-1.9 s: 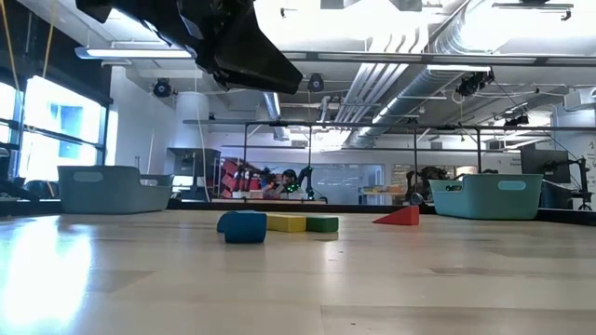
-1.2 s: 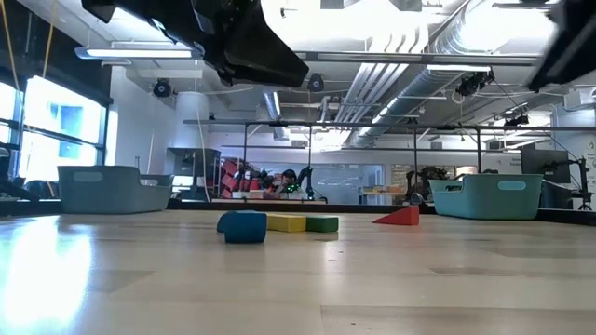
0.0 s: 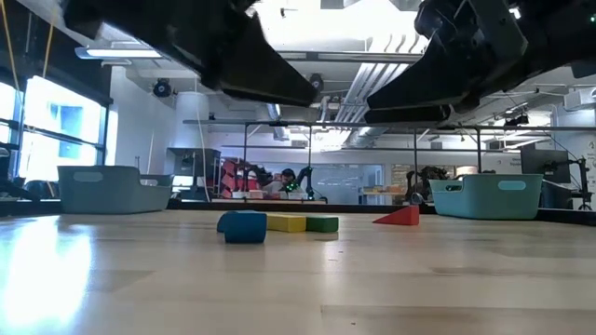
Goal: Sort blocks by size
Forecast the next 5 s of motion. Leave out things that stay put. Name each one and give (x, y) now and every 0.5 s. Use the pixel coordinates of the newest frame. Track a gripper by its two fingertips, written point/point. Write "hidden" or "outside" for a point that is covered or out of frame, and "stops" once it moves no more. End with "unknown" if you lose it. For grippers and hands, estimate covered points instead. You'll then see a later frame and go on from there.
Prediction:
long yellow block: (279, 222) (279, 222) (279, 222) (279, 222) (279, 222) (280, 222) (252, 174) (208, 103) hidden hidden hidden
robot's left gripper: (314, 101)/(318, 96) (244, 129)/(231, 132) (297, 150)/(293, 150) (275, 184)/(265, 186) (267, 206)/(252, 209) (270, 229)/(253, 234) (234, 194)/(228, 195) (99, 70)/(87, 62) outside outside outside
robot's right gripper: (367, 106)/(364, 119) (359, 108)/(356, 118) (358, 109)/(354, 120) (358, 109)/(354, 120) (358, 108)/(355, 121) (359, 108)/(356, 123) (361, 113)/(357, 127) (364, 119)/(359, 131) (362, 117)/(357, 128) (361, 115)/(357, 126) (360, 110)/(355, 121)

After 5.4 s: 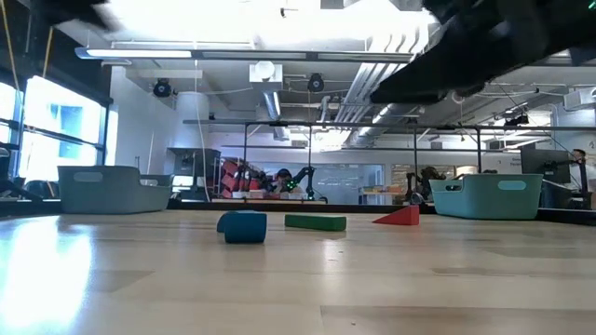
red wedge block: (399, 216) (399, 216) (399, 216) (398, 216) (396, 217) (385, 189) (370, 119) (368, 89) (373, 79) (380, 74) (330, 102)
robot's left gripper: (106, 30)/(102, 3) (278, 80)/(274, 73) (319, 122)/(319, 118) (313, 129)/(315, 126) (328, 131)/(330, 126) (337, 114)/(339, 109) (352, 69)/(344, 81) (364, 76)/(358, 99) (377, 73)/(378, 92) (392, 58)/(392, 60) (352, 99)/(352, 100)
robot's right gripper: (377, 92)/(368, 101) (443, 19)/(426, 39) (421, 108)/(423, 118) (389, 186)/(396, 186) (396, 226)/(404, 224) (379, 214)/(384, 214) (369, 115)/(366, 124) (369, 87)/(363, 100) (376, 78)/(367, 92) (377, 72)/(365, 94) (385, 124)/(377, 142)

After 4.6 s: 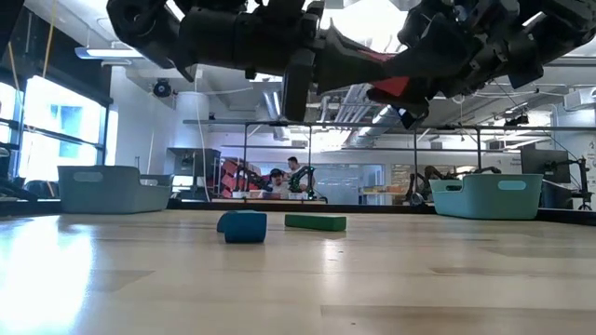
red wedge block: (382, 73) (318, 110) (180, 142) (129, 164) hidden hidden hidden hidden hidden hidden hidden
robot's left gripper: (391, 61)/(391, 62) (326, 104)/(326, 105) (188, 135)/(188, 135) (135, 158)/(136, 159) (125, 169)/(128, 173) (125, 153)/(131, 163) (195, 112)/(204, 114) (265, 80)/(264, 78) (264, 150)/(252, 145) (268, 166)/(256, 166) (268, 203)/(250, 205)
robot's right gripper: (378, 76)/(367, 98) (386, 139)/(380, 153) (383, 141)/(379, 154) (383, 140)/(379, 153) (386, 139)/(380, 152) (390, 138)/(383, 151) (360, 105)/(359, 118) (346, 91)/(340, 106) (391, 28)/(382, 48) (418, 18)/(408, 37) (416, 20)/(408, 39)

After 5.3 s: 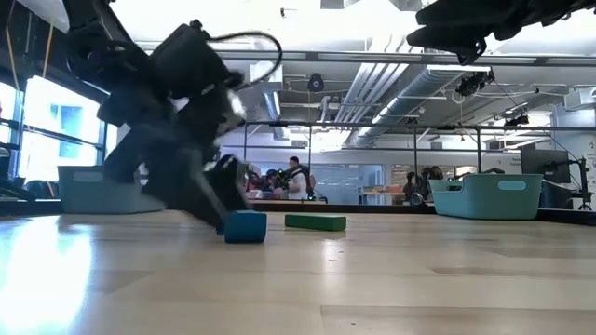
blue wedge block: (238, 221) (242, 221) (307, 133) (329, 106) (360, 94) (409, 110) (453, 140) hidden hidden hidden hidden
robot's left gripper: (256, 221)/(231, 225) (260, 243)/(245, 248) (331, 141)/(325, 135) (369, 87)/(366, 74) (368, 88)/(362, 69) (364, 117)/(365, 99) (363, 117)/(369, 102) (364, 114)/(369, 100) (363, 116)/(368, 102) (363, 117)/(369, 102) (357, 104)/(367, 99)
robot's right gripper: (416, 20)/(408, 39) (415, 26)/(406, 45) (405, 81)/(384, 78) (331, 104)/(320, 83) (328, 105)/(323, 96) (408, 112)/(402, 108) (456, 160)/(459, 158) (479, 195)/(483, 191) (484, 201)/(488, 196) (480, 171)/(485, 164) (411, 80)/(415, 83)

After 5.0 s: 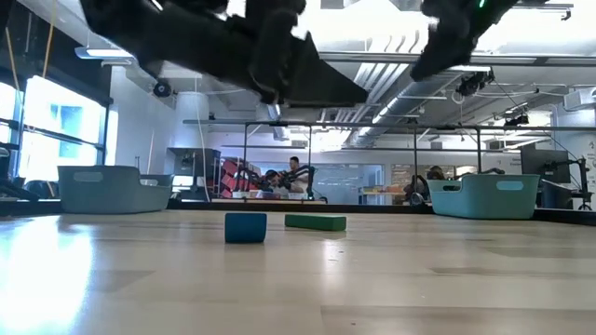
robot's left gripper: (357, 104)/(367, 99) (333, 60)/(344, 55) (340, 73)/(351, 66) (336, 85)/(344, 83) (333, 91)/(340, 89) stops
robot's right gripper: (411, 80)/(415, 83) (423, 68)/(425, 69) (462, 136)/(468, 133) (476, 186)/(481, 182) (477, 196)/(483, 189) (480, 203)/(487, 196) (483, 209)/(489, 203) (471, 212)/(478, 209) (481, 202)/(487, 198) (500, 210)/(499, 204) (493, 212)/(495, 203)

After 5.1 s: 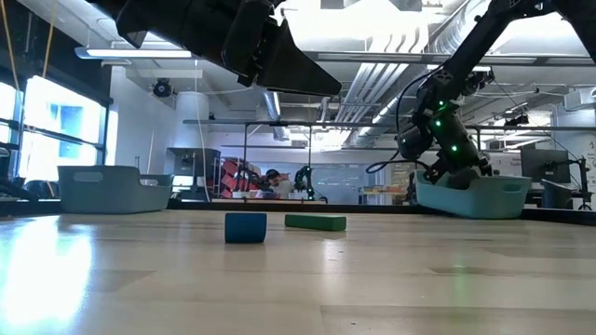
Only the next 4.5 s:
blue wedge block: hidden hidden hidden hidden (450, 172) (486, 90) (546, 47) (498, 89) (451, 131) (446, 177)
teal plastic basket: (473, 195) (458, 196) stops
robot's left gripper: (334, 91)/(340, 89) (334, 89)/(340, 88) (339, 82)/(344, 79) (339, 83)/(344, 79) (338, 83)/(344, 79) (338, 83)/(345, 78) (338, 83)/(345, 78) (341, 76)/(348, 69) (347, 74)/(354, 66) (350, 71)/(358, 58)
robot's right gripper: (489, 212)/(493, 203) (465, 202)/(472, 197) (459, 215)/(468, 210) (457, 214)/(460, 212) (456, 177)/(459, 175) (493, 102)/(495, 103) (565, 56)/(559, 62) (519, 58)/(511, 64) (442, 140)/(444, 140) (447, 187)/(451, 186)

